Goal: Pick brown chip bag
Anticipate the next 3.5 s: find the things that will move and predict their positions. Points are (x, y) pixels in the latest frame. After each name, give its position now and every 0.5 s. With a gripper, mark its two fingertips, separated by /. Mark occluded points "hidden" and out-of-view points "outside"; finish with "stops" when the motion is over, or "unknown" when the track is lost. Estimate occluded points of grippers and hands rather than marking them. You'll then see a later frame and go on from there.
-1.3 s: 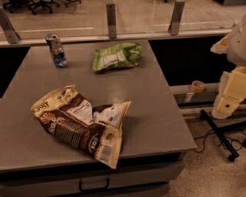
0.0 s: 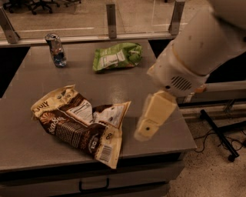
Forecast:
brown chip bag: (83, 123) (83, 123) (83, 123) (78, 123) (75, 122) (75, 120) (75, 105) (75, 91)
robot gripper: (139, 139)/(148, 73) (100, 155)/(112, 90) (79, 157)/(91, 100) (75, 148)/(86, 110) (73, 141)/(82, 119) (74, 136)/(80, 123) (76, 117)/(81, 108) (79, 100)/(84, 91)

